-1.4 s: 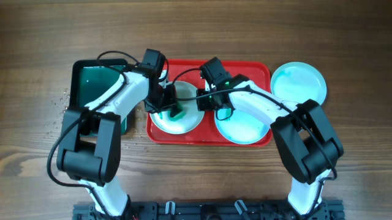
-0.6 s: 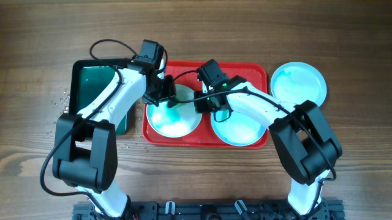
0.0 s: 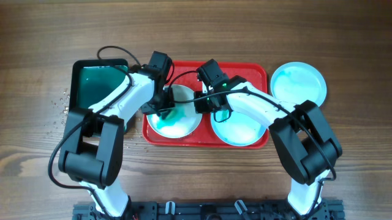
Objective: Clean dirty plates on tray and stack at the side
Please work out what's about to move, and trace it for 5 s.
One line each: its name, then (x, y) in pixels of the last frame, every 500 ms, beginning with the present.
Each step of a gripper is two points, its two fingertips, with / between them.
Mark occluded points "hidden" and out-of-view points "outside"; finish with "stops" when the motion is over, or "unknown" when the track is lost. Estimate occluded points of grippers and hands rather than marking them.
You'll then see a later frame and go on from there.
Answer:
pale white plate: (174, 111) (175, 97) (177, 84) (187, 64) (202, 84) (306, 71) (301, 82) (299, 87) stops
light blue plate: (239, 119) (239, 119) (238, 119) (238, 119) (238, 119) (238, 119) (238, 119) (238, 119) (238, 119) (235, 120) (231, 121)
green sponge: (164, 111) (133, 106) (101, 100) (91, 98) (91, 98) (91, 98) (97, 95) (111, 93) (118, 92) stops
robot's left gripper: (160, 110)/(160, 110) (131, 93)/(131, 93) (81, 96)/(81, 96) (84, 95)/(84, 95) (85, 96)/(85, 96) (85, 95)/(85, 95) (86, 95)/(86, 94) (109, 87)/(109, 87) (112, 87)/(112, 87) stops
robot's right gripper: (201, 107)/(201, 107) (201, 107)/(201, 107) (212, 74)/(212, 74) (201, 53)/(202, 53) (227, 70)/(227, 70) (335, 85)/(335, 85) (297, 81)/(312, 90) (255, 120)/(272, 123) (260, 122)/(268, 124) (261, 121)/(264, 122) (256, 126)/(259, 126)

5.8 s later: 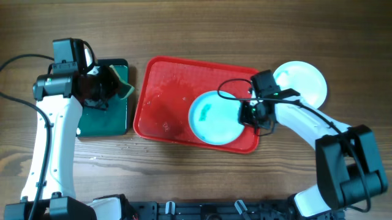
light blue plate: (217, 118) (201, 108) (201, 108) (200, 108) (199, 109) (199, 107) (202, 94) (204, 82) (196, 72) (192, 74) (198, 76)
green sponge: (123, 86) (158, 86) (190, 105) (190, 106) (184, 103) (175, 103) (140, 97) (104, 91) (100, 94) (101, 98) (100, 100)
robot's left gripper: (119, 85)/(119, 85) (157, 88)/(157, 88) (198, 108)/(198, 108) (176, 101)/(176, 101) (206, 97)/(206, 97) (173, 98)/(173, 98) (165, 82)/(165, 82) (92, 87)/(92, 87) (94, 91)/(94, 91) (94, 93)/(94, 92) (90, 100)/(101, 83)
robot's right gripper: (240, 120)/(242, 121) (227, 110)/(227, 110) (227, 110)/(227, 110) (226, 112)/(227, 112) (227, 113)/(227, 113) (224, 114)/(225, 114) (227, 117)/(227, 117) (236, 78)/(237, 78) (218, 65)/(218, 65) (214, 64)/(214, 64) (225, 75)/(225, 75)

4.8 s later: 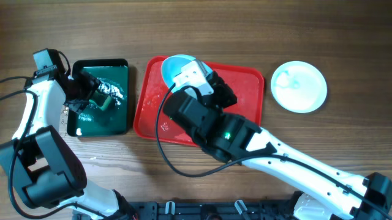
light blue plate: (190, 78) (208, 75) (292, 59) (298, 79) (300, 87) stops
robot's left gripper: (88, 102)/(100, 85) (85, 90)/(101, 67) stops
robot's right gripper: (214, 73)/(215, 73) (238, 73)/(238, 73) (320, 78)/(321, 78) (311, 84)/(323, 95) (241, 126)/(242, 126) (250, 147)/(250, 147) (255, 134)/(256, 134) (263, 128)/(263, 128) (266, 147)/(267, 147) (261, 153)/(264, 155) (254, 141)/(260, 143)

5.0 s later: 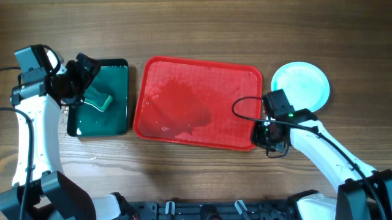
red tray: (198, 103) (198, 103) (198, 103) (200, 87) (206, 86) stops
robot's right gripper: (254, 141)/(260, 143) (253, 138)/(260, 140) (256, 134)/(258, 135) (260, 110)/(261, 111) (264, 108)/(269, 109) (261, 92)/(270, 94) (254, 125)/(283, 124) (258, 128)/(286, 131) (266, 116)/(296, 115) (273, 115)/(302, 106) (279, 111)/(306, 111)

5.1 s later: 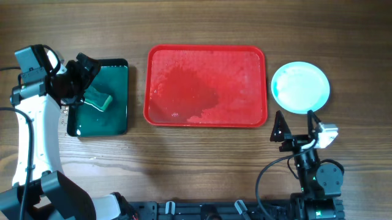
robot's left gripper: (84, 88)/(100, 65) (84, 88)/(100, 65) (84, 88)/(100, 65) (86, 108)/(104, 84) (111, 104)/(138, 100) (109, 114)/(139, 115) (102, 115)/(135, 117) (87, 120)/(121, 115) stops

